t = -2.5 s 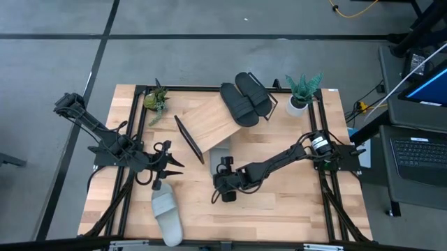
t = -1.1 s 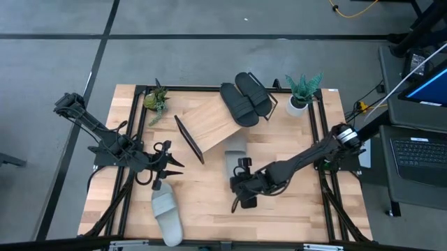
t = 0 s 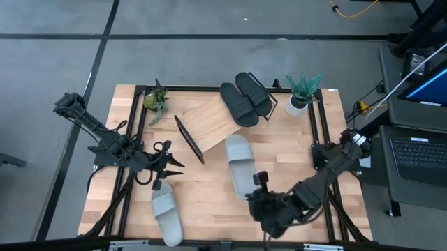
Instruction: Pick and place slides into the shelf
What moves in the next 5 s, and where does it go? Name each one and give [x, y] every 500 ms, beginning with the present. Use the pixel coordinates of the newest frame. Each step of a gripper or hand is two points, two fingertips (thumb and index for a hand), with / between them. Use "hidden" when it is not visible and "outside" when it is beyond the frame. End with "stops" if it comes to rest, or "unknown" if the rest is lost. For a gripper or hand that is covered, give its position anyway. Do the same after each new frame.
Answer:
light gray slide sandal: [242, 167] [234, 156] [228, 147] [222, 143] [216, 139] [214, 132] [217, 121] [218, 117] stops
robot's right gripper: [247, 197]/[247, 196] [244, 193]/[244, 191] [234, 176]/[234, 174] [228, 170]/[227, 169] [224, 168]/[223, 167] [224, 157]/[224, 156] [226, 144]/[226, 143] [229, 142]/[228, 141] [234, 143]/[233, 142] [237, 143]/[236, 139] [236, 138]/[234, 134]

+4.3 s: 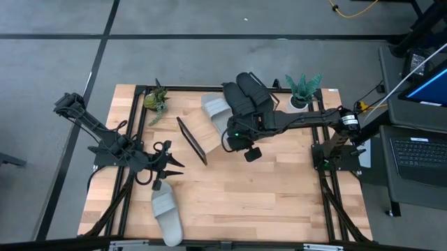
robot's right gripper: [236, 143]/[235, 139] [238, 139]/[236, 135] [238, 138]/[236, 133] [237, 136]/[237, 135] [233, 132]/[233, 131] [222, 121]/[221, 117] [215, 115]/[213, 109] [216, 111]/[215, 106] [216, 108]/[216, 107] [218, 108]/[218, 108] [220, 106]/[220, 106]

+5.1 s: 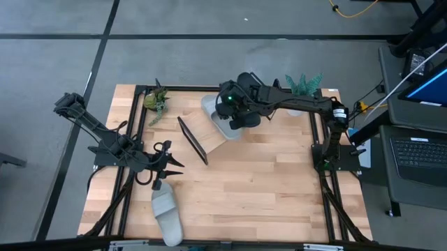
robot's left gripper: [185, 168]/[183, 173] [185, 168]/[183, 173] [185, 168]/[183, 173] [185, 168]/[183, 173] [185, 168]/[183, 173] [185, 168]/[184, 173] [185, 168]/[184, 173] [184, 172]/[182, 177] [180, 180]/[178, 184] [167, 184]/[167, 188] [163, 186]/[164, 190]
robot's right gripper: [221, 107]/[220, 106] [222, 108]/[222, 107] [226, 108]/[224, 102] [228, 109]/[226, 103] [226, 113]/[225, 107] [229, 113]/[227, 106] [241, 121]/[241, 121] [245, 151]/[245, 151] [241, 176]/[241, 176] [235, 173]/[235, 172] [234, 169]/[234, 168]

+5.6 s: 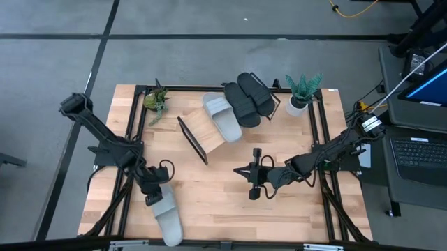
light gray slide sandal: [167, 213] [167, 214] [167, 215] [168, 216] [168, 217] [169, 219] [171, 220] [179, 217] [187, 213] [199, 194] [206, 184]
robot's left gripper: [162, 195]/[163, 199] [163, 198]/[164, 202] [163, 198]/[164, 202] [163, 200]/[164, 204] [163, 201]/[164, 205] [163, 203]/[164, 207] [164, 209]/[164, 212] [165, 211]/[165, 211] [174, 209]/[174, 209] [187, 189]/[187, 189] [192, 181]/[192, 181]
robot's right gripper: [234, 171]/[234, 170] [234, 171]/[234, 170] [234, 171]/[234, 170] [234, 171]/[234, 170] [233, 174]/[233, 173] [233, 174]/[233, 173] [233, 174]/[233, 173] [233, 174]/[233, 173] [232, 174]/[232, 173] [233, 186]/[233, 185] [234, 191]/[234, 190]

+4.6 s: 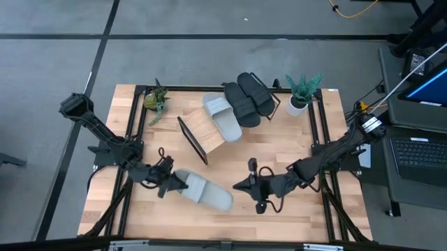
light gray slide sandal: [202, 190] [207, 183] [208, 185] [208, 185] [208, 185] [208, 185] [208, 185] [209, 183] [210, 182] [212, 184] [215, 181]
robot's left gripper: [188, 187]/[188, 187] [192, 180]/[192, 180] [192, 181]/[192, 181] [192, 181]/[192, 181] [192, 181]/[192, 181] [192, 181]/[192, 181] [192, 181]/[192, 181] [192, 181]/[192, 181] [193, 178]/[193, 179] [194, 177]/[194, 179] [189, 182]/[187, 184]
robot's right gripper: [233, 188]/[233, 187] [234, 191]/[234, 191] [237, 195]/[236, 194] [242, 203]/[237, 198] [240, 200]/[235, 196] [239, 199]/[234, 195] [238, 201]/[233, 196] [236, 200]/[235, 198] [235, 199]/[235, 198] [238, 203]/[237, 202] [241, 204]/[241, 203]

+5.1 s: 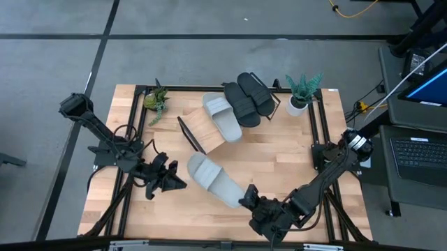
light gray slide sandal: [216, 181] [212, 152] [208, 138] [204, 128] [200, 121] [201, 124] stops
passerby's hand: outside outside outside outside [366, 26]/[369, 30] [352, 14]/[354, 18] outside outside outside outside outside
robot's left gripper: [187, 185]/[186, 186] [182, 191]/[182, 191] stops
robot's right gripper: [240, 202]/[240, 202] [234, 181]/[234, 180] [226, 155]/[225, 155] [220, 146]/[220, 146] [218, 142]/[218, 141] [217, 143]/[217, 142] [217, 146]/[217, 146] [218, 147]/[218, 146] [219, 151]/[215, 144] [220, 152]/[216, 143] [218, 150]/[214, 141]

